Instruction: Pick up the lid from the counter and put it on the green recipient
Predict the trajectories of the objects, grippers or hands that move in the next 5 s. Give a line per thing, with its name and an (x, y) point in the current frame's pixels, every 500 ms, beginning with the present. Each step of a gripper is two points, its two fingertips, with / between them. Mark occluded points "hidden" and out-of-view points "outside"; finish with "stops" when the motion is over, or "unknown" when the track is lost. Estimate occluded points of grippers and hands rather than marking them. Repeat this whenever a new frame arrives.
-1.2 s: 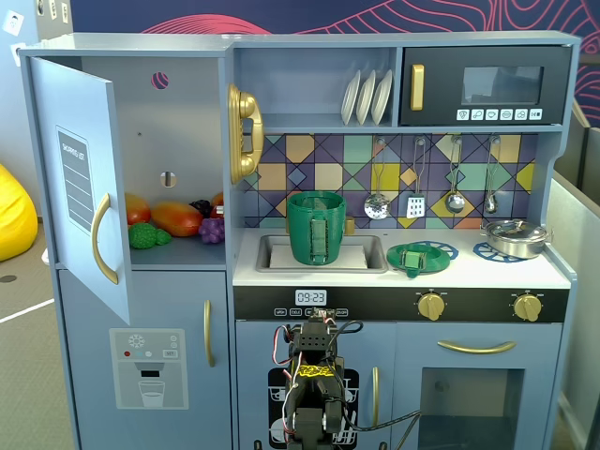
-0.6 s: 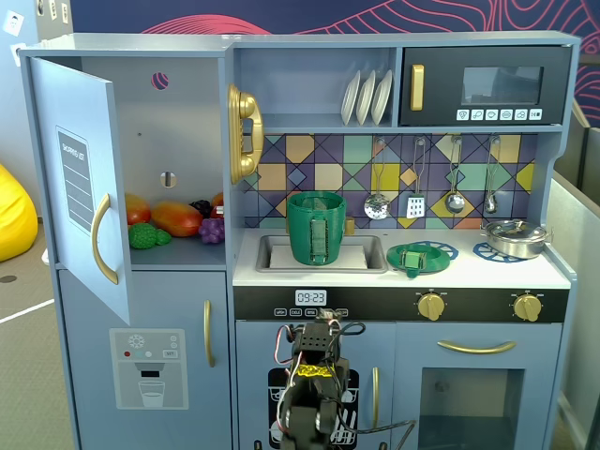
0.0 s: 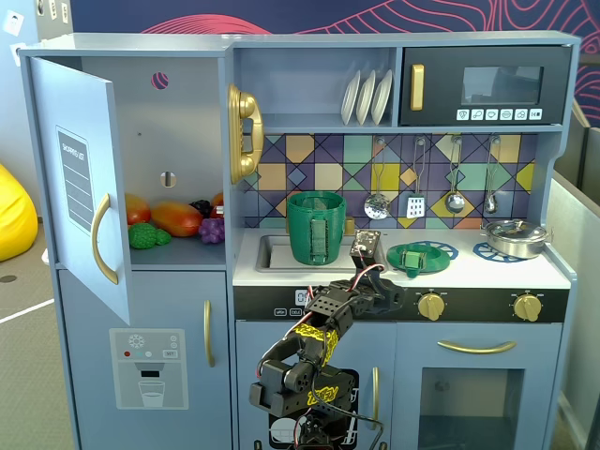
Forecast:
green lid: (418, 259) (418, 259) (418, 259) (418, 259) (418, 259) (415, 217) (380, 201) (337, 193) (319, 192) (317, 196) (317, 200)
black robot gripper: (383, 278)/(390, 278) (385, 272)/(416, 277) (395, 266)/(426, 274) (403, 258)/(431, 263) (406, 257)/(423, 259) (403, 218)/(417, 220) (370, 202)/(385, 203) (330, 194)/(345, 195) (313, 193)/(329, 193) (312, 196)/(328, 196) (314, 200)/(330, 200)

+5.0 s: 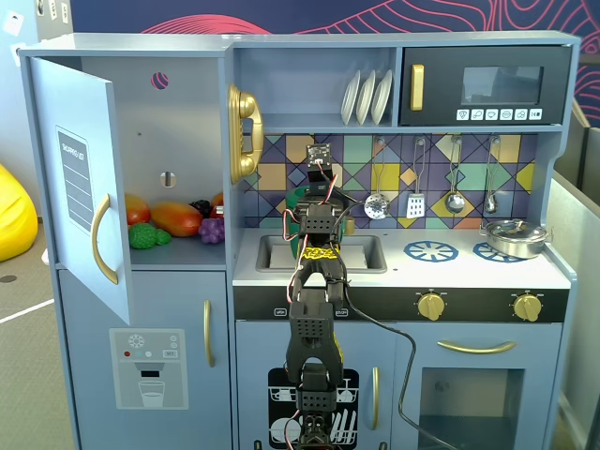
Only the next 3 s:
black robot gripper: (314, 200)/(330, 200) (300, 193)/(331, 197) (298, 207)/(328, 208) (310, 276)/(326, 276) (319, 324)/(325, 324) stops

